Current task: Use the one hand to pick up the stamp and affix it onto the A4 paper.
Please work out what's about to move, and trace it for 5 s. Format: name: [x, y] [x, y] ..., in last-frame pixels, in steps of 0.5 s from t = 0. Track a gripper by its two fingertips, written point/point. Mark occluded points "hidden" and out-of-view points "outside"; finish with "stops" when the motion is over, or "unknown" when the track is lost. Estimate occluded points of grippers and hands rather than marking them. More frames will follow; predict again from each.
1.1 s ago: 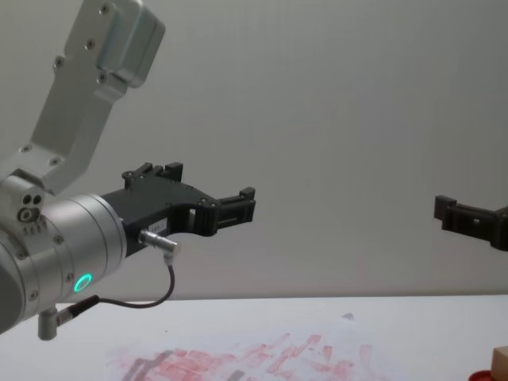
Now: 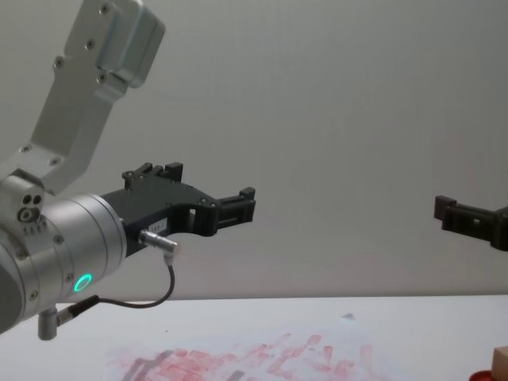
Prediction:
wooden block stamp: [506, 368] [506, 368] [506, 368] [506, 368] [506, 368] [506, 368] [506, 368] [505, 368] [504, 368] [479, 328] [422, 344]
right gripper: [441, 207]/[506, 187] [488, 233]/[506, 214] outside outside [491, 364]/[506, 339] [480, 373]/[506, 349] [484, 371]/[506, 350] [498, 365]/[506, 358] [498, 364]/[506, 357] [468, 320]/[487, 311] [412, 339]/[429, 329]

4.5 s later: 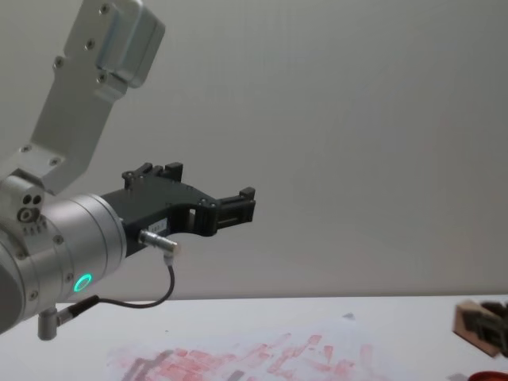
wooden block stamp: [479, 328] [422, 344] [364, 361] [326, 373] [322, 361] [342, 313] [405, 280] [467, 304] [487, 336] [498, 361] [498, 372]
A4 paper with red ink marks: [256, 362] [256, 362] [256, 361] [252, 362] [246, 360] stops
right gripper: [468, 320]/[487, 311] [412, 339]/[429, 329] [356, 357]/[371, 346] [319, 370]/[332, 358] [313, 357]/[326, 345] [332, 308]/[346, 296] [396, 273]/[412, 263] [457, 297]/[474, 287] [478, 330]/[495, 320] [491, 356]/[506, 346] [488, 369]/[506, 357]

